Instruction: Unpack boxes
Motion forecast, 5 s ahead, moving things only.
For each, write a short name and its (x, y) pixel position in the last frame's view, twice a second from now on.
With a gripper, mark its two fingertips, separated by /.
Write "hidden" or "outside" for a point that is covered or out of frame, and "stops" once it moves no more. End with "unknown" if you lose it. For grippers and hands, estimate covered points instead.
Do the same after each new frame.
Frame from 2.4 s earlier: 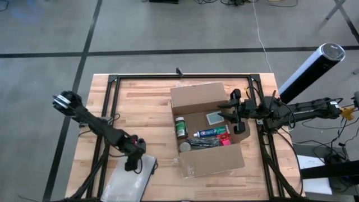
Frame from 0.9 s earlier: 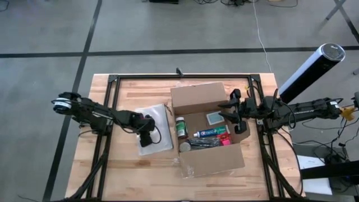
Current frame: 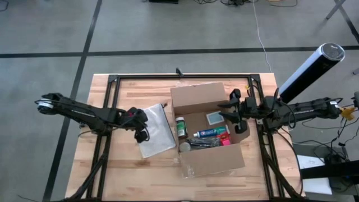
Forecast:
white mesh zipper pouch: (155, 131) (155, 131) (157, 133) (158, 136) (158, 139) (159, 140) (160, 140) (160, 146) (158, 151) (155, 151) (155, 154)
robot's left gripper: (147, 126)/(147, 126) (143, 116)/(146, 121) (148, 122)/(151, 129) (149, 124)/(150, 126) (149, 124)/(149, 124) (142, 115)/(145, 120) (145, 119)/(149, 126) (152, 126)/(152, 127) (156, 125)/(157, 126) (160, 124)/(160, 130) (158, 125)/(159, 132)

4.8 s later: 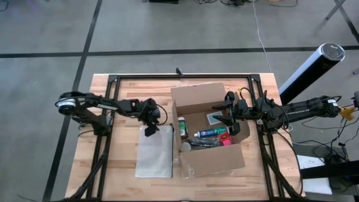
white mesh zipper pouch: (155, 151) (155, 157) (155, 161) (154, 161) (155, 159) (157, 154) (158, 149) (158, 146) (157, 146) (154, 151) (149, 158)
open cardboard box: (208, 130) (208, 130) (208, 130) (208, 130) (208, 130) (208, 130) (208, 130) (208, 130) (208, 130) (208, 127) (209, 123)
green-labelled bottle: (182, 128) (182, 128) (182, 128) (182, 128) (182, 128) (182, 128) (182, 128) (182, 128) (182, 128) (183, 125) (184, 119)
robot's left gripper: (158, 124)/(159, 130) (158, 132)/(158, 137) (158, 137)/(157, 141) (159, 135)/(159, 135) (156, 143)/(156, 143) (156, 143)/(155, 149) (156, 133)/(157, 142) (157, 129)/(158, 139) (154, 128)/(155, 138) (151, 137)/(152, 146) (150, 142)/(151, 151)
robot's right gripper: (213, 116)/(212, 109) (213, 116)/(212, 108) (213, 116)/(212, 108) (214, 115)/(213, 108) (215, 115)/(213, 108) (214, 116)/(213, 108) (214, 116)/(213, 108) (205, 126)/(203, 118) (199, 152)/(196, 145) (184, 171)/(180, 165) (180, 155)/(179, 149)

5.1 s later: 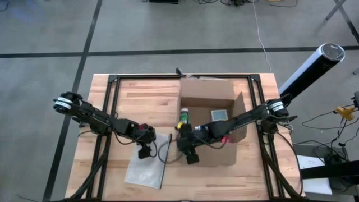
white mesh zipper pouch: (149, 160) (148, 163) (147, 166) (147, 166) (147, 167) (145, 167) (143, 168) (146, 169) (146, 169) (148, 168) (149, 161)
open cardboard box: (209, 122) (214, 114) (219, 111) stops
green-labelled bottle: (184, 118) (192, 104) (200, 99) stops
toothpaste tube: (212, 128) (218, 123) (221, 121) stops
small white-edged card box: (219, 116) (228, 114) (233, 114) stops
plastic-wrapped dark bundle: (203, 136) (205, 127) (208, 122) stops
robot's left gripper: (150, 142)/(151, 151) (150, 145)/(150, 154) (149, 147)/(149, 156) (153, 148)/(152, 157) (155, 149)/(154, 158) (151, 150)/(151, 159) (144, 153)/(144, 162) (154, 150)/(154, 159) (142, 157)/(142, 166) (150, 158)/(150, 168) (158, 149)/(158, 159)
robot's right gripper: (179, 149)/(178, 143) (177, 130)/(177, 124) (176, 133)/(175, 127) (171, 146)/(171, 139) (171, 147)/(172, 141) (170, 149)/(170, 143) (170, 149)/(170, 143) (170, 150)/(170, 145) (170, 151)/(170, 145) (171, 153)/(170, 148) (173, 158)/(173, 153)

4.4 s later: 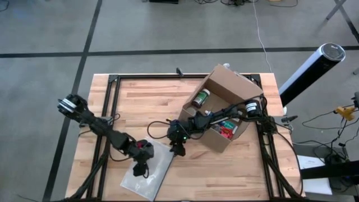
white mesh zipper pouch: (148, 169) (149, 162) (150, 155) (147, 154) (144, 152) (140, 149) (138, 146) (137, 148) (140, 158) stops
open cardboard box: (219, 108) (219, 109) (219, 109) (219, 109) (219, 109) (219, 109) (220, 109) (223, 107) (225, 106) stops
green-labelled bottle: (201, 98) (201, 98) (201, 98) (201, 98) (201, 98) (201, 98) (202, 97) (204, 96) (206, 95) (207, 94) (209, 93)
toothpaste tube: (222, 120) (222, 120) (222, 120) (222, 120) (222, 120) (222, 120) (222, 120) (223, 119) (225, 118) (227, 117) (228, 116)
small white-edged card box: (233, 113) (233, 113) (233, 113) (233, 113) (233, 113) (233, 113) (234, 114) (236, 114) (237, 113) (239, 112) (240, 111)
red tape dispenser: (226, 132) (226, 132) (226, 132) (226, 132) (226, 132) (226, 132) (226, 132) (227, 131) (229, 130) (231, 129) (233, 127)
plastic-wrapped dark bundle: (209, 122) (209, 122) (209, 122) (209, 122) (209, 122) (209, 122) (209, 121) (211, 120) (213, 119) (214, 118) (215, 116)
round grey-lidded jar: (191, 112) (191, 112) (191, 112) (191, 112) (191, 112) (191, 112) (191, 112) hidden hidden hidden (199, 105)
robot's left gripper: (149, 159)/(148, 168) (158, 150)/(157, 160) (158, 148)/(158, 158) (158, 147)/(158, 157) (160, 146)/(159, 156) (160, 148)/(161, 159) (155, 150)/(157, 161) (154, 148)/(158, 159) (146, 139)/(148, 151) (142, 151)/(144, 161) (145, 156)/(147, 166)
robot's right gripper: (170, 152)/(170, 147) (173, 157)/(172, 152) (173, 156)/(172, 156) (170, 157)/(170, 157) (166, 156)/(166, 156) (161, 151)/(161, 151) (155, 141)/(155, 141) (154, 130)/(154, 130) (161, 134)/(161, 134) (169, 145)/(168, 143) (170, 152)/(169, 146)

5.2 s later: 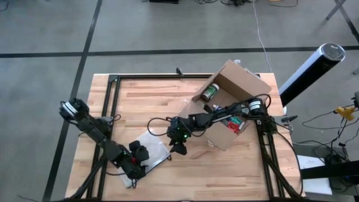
white mesh zipper pouch: (141, 159) (146, 155) (147, 151) (146, 152) (147, 152) (149, 152) (150, 151) (147, 151) (146, 157) stops
robot's left gripper: (146, 156)/(148, 166) (153, 149)/(155, 159) (154, 148)/(155, 159) (157, 148)/(159, 158) (147, 155)/(147, 166) (147, 157)/(148, 167) (152, 153)/(153, 163) (155, 147)/(156, 158) (158, 133)/(159, 144) (158, 134)/(157, 145) (159, 142)/(159, 147)
robot's right gripper: (170, 152)/(169, 146) (174, 151)/(173, 145) (175, 146)/(175, 140) (174, 148)/(175, 142) (175, 147)/(175, 141) (175, 150)/(176, 145) (172, 150)/(172, 147) (170, 148)/(170, 148) (167, 153)/(167, 153) (167, 153)/(167, 153) (166, 150)/(166, 150)

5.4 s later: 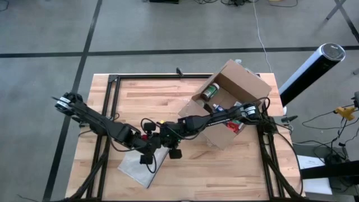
white mesh zipper pouch: (147, 159) (147, 159) (147, 159) (146, 158) (144, 157) (144, 155) (142, 152) (141, 144) (140, 133) (140, 132) (141, 136)
robot's left gripper: (159, 144)/(159, 144) (155, 141)/(155, 141) (153, 140)/(153, 140) (152, 138)/(152, 138) (152, 138)/(152, 138) (156, 140)/(156, 141) (158, 137)/(158, 139) (161, 132)/(161, 132) (163, 128)/(163, 128) (160, 132)/(160, 132) (159, 136)/(159, 136)
robot's right gripper: (165, 147)/(165, 147) (164, 144)/(164, 144) (168, 146)/(166, 139) (169, 143)/(168, 139) (168, 139)/(168, 139) (166, 138)/(166, 138) (165, 137)/(165, 137) (163, 137)/(163, 137) (162, 137)/(162, 137) (162, 134)/(162, 134) (161, 133)/(161, 133)

